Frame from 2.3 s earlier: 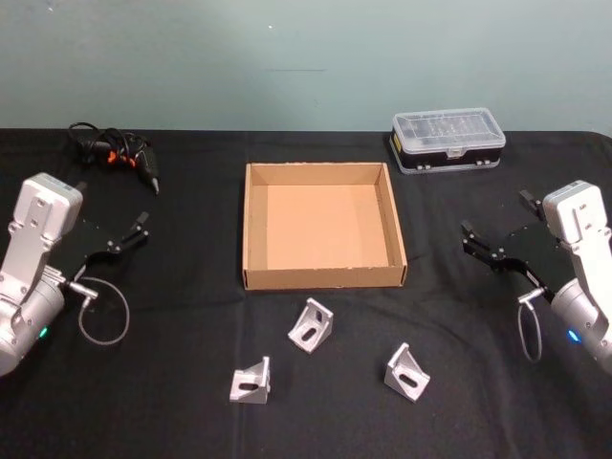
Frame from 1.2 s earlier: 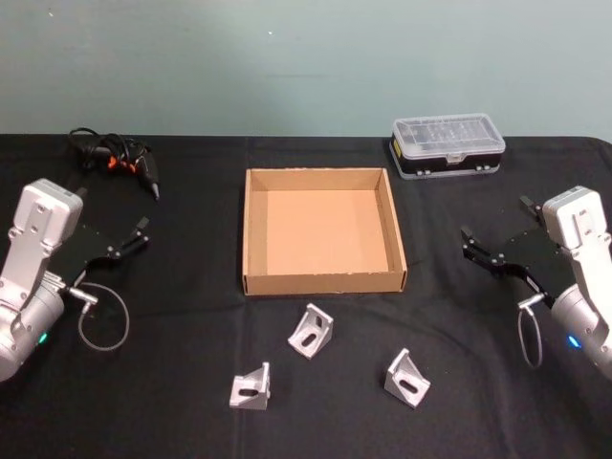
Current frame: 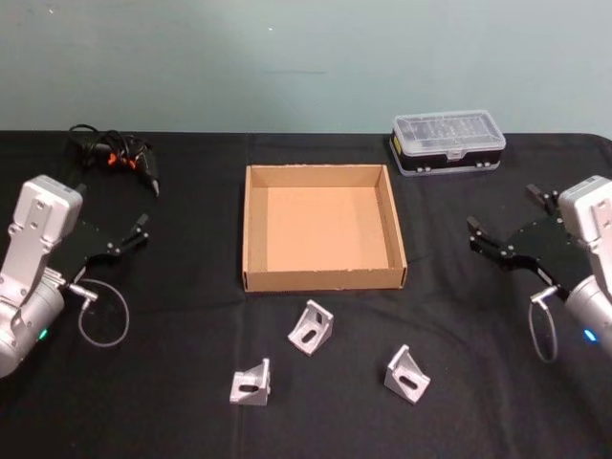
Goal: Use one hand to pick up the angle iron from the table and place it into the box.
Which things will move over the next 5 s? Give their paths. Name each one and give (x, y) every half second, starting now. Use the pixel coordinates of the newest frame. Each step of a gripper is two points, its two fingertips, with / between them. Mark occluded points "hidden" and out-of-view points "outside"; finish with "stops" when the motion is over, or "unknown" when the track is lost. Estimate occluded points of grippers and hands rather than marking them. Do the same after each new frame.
silver angle bracket: (406, 375) (406, 375) (406, 375) (406, 375) (406, 375) (406, 375) (406, 375) (406, 375) (407, 372) (408, 354) (413, 282)
robot's right gripper: (476, 222)/(531, 189) (481, 240)/(533, 197) (457, 301)/(497, 254) (430, 379)/(463, 329) (405, 403)/(436, 350) (395, 399)/(426, 347) (386, 388)/(418, 338) (377, 383)/(408, 335) (378, 376)/(400, 342) (381, 369)/(396, 347) (394, 300)/(412, 278)

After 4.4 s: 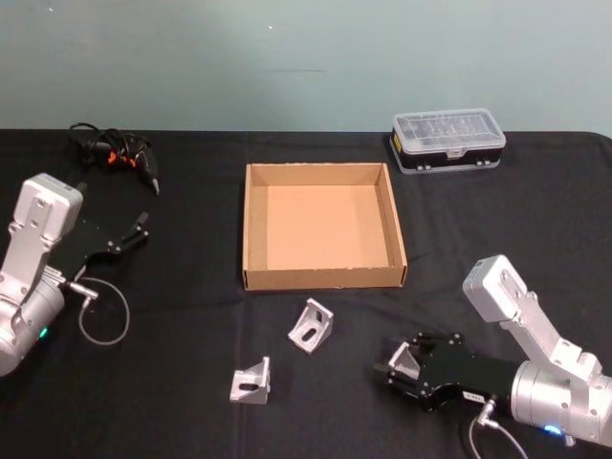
silver angle bracket: (407, 368) (412, 296) (410, 235) (380, 212) (368, 220) (360, 228) (360, 235) (360, 242) stops
robot's right gripper: (381, 371)/(396, 348) (392, 323)/(409, 302) (380, 220)/(401, 202) (356, 209)/(375, 193) (341, 221)/(358, 204) (338, 227)/(357, 210) (335, 230)/(371, 197) (350, 216)/(391, 180) (345, 249)/(386, 206) (313, 314)/(350, 270) (302, 327)/(338, 286)

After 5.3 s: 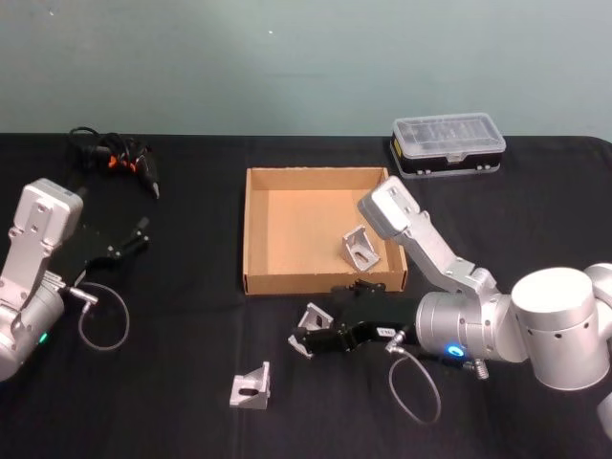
silver angle bracket: (312, 327) (312, 327) (312, 327) (312, 318) (312, 296) (319, 248) (317, 227) (310, 240) (314, 246) stops
robot's right gripper: (299, 331)/(335, 290) (299, 331)/(335, 291) (304, 324)/(326, 299) (316, 320)/(321, 313) (321, 303)/(324, 299) (333, 226)/(336, 222) (325, 214)/(329, 211) (316, 226)/(320, 222) (321, 229)/(325, 226) (318, 230)/(337, 211) (316, 227)/(353, 189)

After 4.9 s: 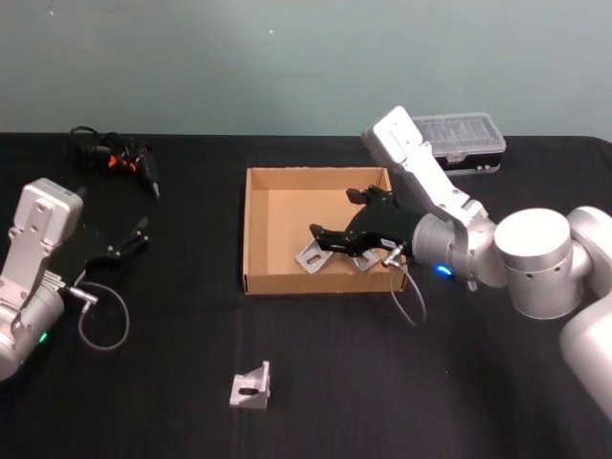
robot's right gripper: (316, 227)/(350, 193) (326, 226)/(365, 184) (339, 273)/(366, 216) (344, 352)/(359, 287) (318, 390)/(329, 323) (293, 413)/(303, 346) (272, 405)/(285, 341) (255, 412)/(269, 348) (253, 411)/(267, 347) (251, 402)/(261, 359) (252, 389)/(259, 360)

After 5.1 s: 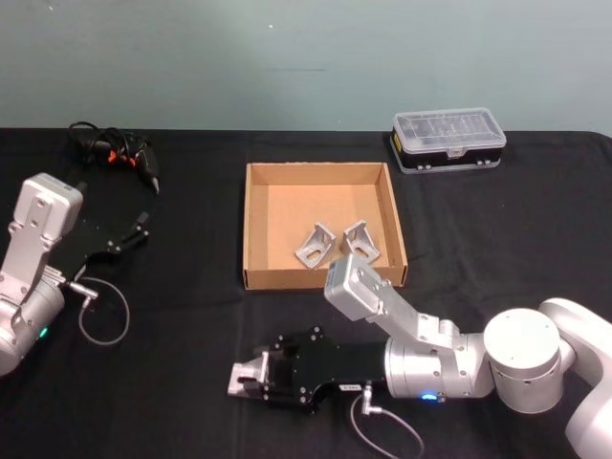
silver angle bracket: (250, 379) (291, 303) (325, 243) (346, 201) (338, 198) (338, 198) (336, 212) stops
robot's right gripper: (251, 386)/(259, 357) (284, 314)/(296, 287) (338, 225)/(355, 205) (342, 197)/(360, 182) (333, 195)/(351, 183) (333, 198)/(351, 186) (328, 206)/(348, 192) (319, 202)/(357, 173) (339, 190)/(382, 156) (373, 197)/(420, 159) (376, 198)/(424, 161)

